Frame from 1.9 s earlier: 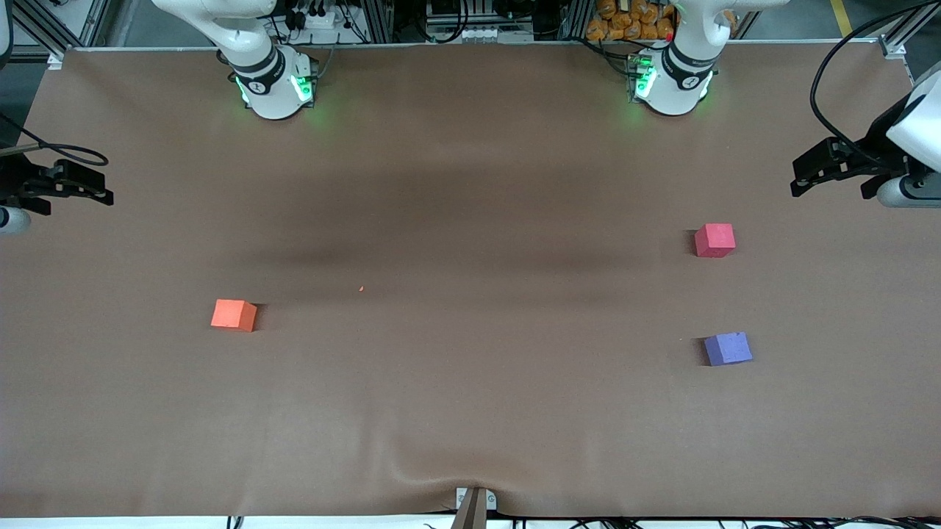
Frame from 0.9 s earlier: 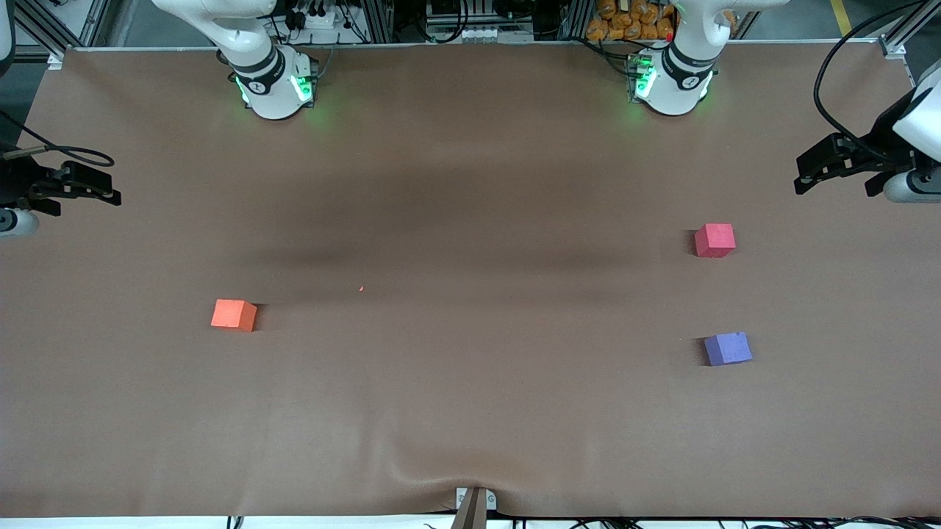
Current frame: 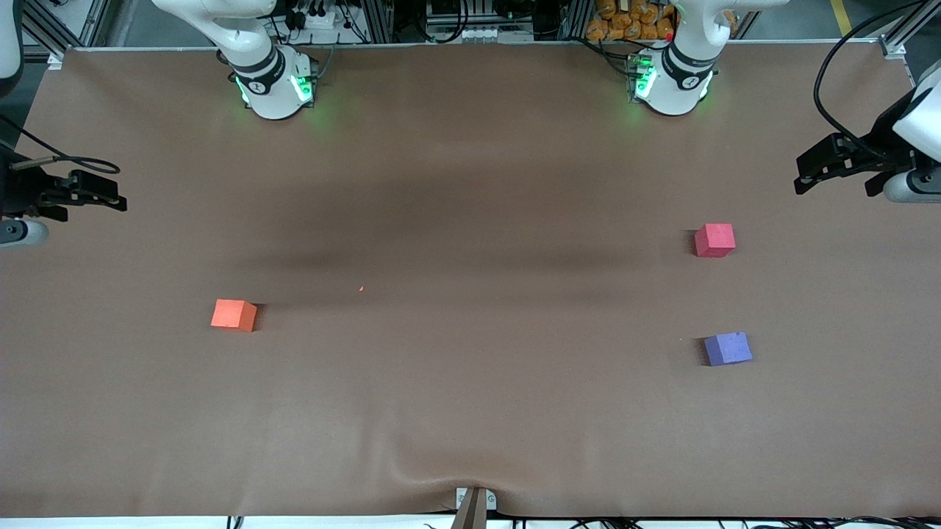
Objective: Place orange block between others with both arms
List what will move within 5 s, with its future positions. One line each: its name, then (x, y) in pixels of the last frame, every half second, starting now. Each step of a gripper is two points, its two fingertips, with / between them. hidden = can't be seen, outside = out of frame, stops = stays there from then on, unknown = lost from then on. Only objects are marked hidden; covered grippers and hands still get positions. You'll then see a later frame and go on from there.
orange block: (234, 314) (234, 314) (234, 314) (234, 314) (234, 314) (234, 314) (234, 314) (235, 318) (265, 317) (337, 306) (410, 295)
robot's right gripper: (70, 216)/(124, 206) (110, 266)/(158, 258) (168, 315)/(209, 307) (192, 327)/(229, 323) (197, 328)/(234, 326) (207, 325)/(243, 324) (216, 322)/(249, 322) (225, 321)/(247, 321) (237, 336)/(259, 334) (320, 329)/(343, 325) (401, 308)/(424, 307)

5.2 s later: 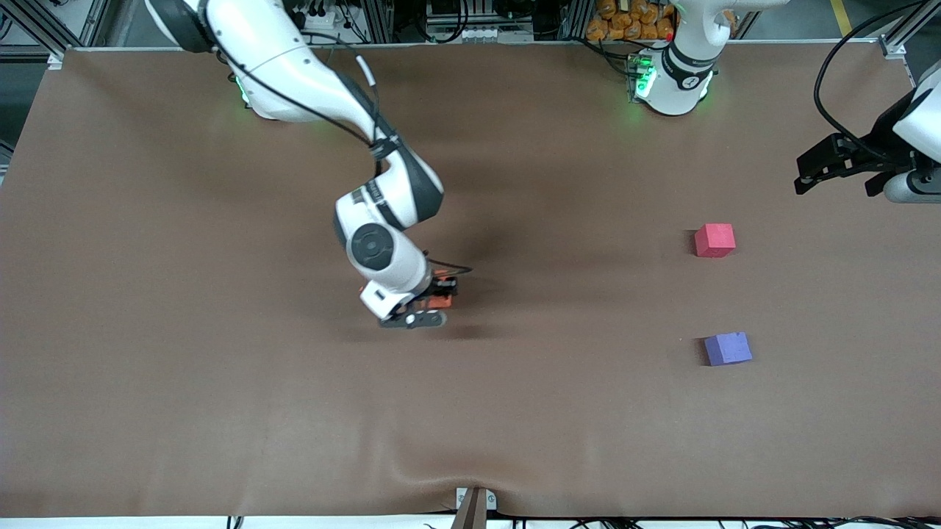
orange block: (437, 291) (459, 278) (462, 279) (462, 279) (462, 279) (462, 279) (462, 280) (462, 282) (506, 303) (580, 320) (674, 309)
robot's left gripper: (800, 189)/(865, 190) (801, 189)/(865, 190) (784, 199)/(846, 200) (677, 262)/(726, 267) (517, 285)/(561, 286) (448, 267)/(487, 270) (442, 272)/(479, 276) (447, 279)/(479, 280) (460, 296)/(485, 294) (579, 328)/(605, 321) (662, 310)/(687, 303)
robot's right gripper: (423, 296)/(445, 295) (447, 282)/(470, 282) (439, 286)/(476, 287) (393, 289)/(435, 291) (274, 260)/(324, 264) (126, 236)/(180, 239) (50, 236)/(104, 238) (2, 231)/(64, 233) (16, 227)/(76, 228) (28, 226)/(85, 226) (37, 228)/(94, 227)

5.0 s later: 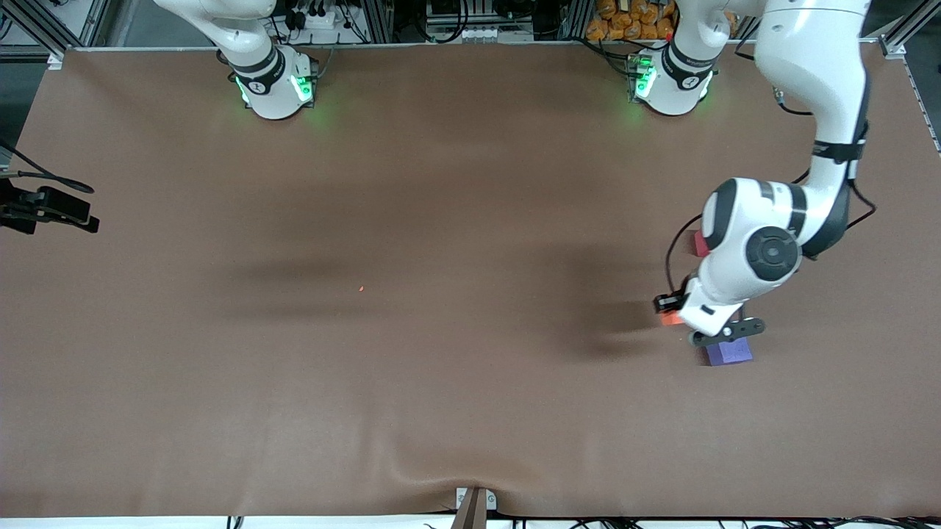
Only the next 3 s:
orange block: (679, 309) (710, 299) (715, 294) stops
robot's left gripper: (666, 308)/(691, 302) (700, 298)/(725, 295) (706, 293)/(730, 290) (705, 296)/(733, 293) (715, 294)/(759, 290) (754, 217)/(812, 212) (824, 201)/(886, 190)

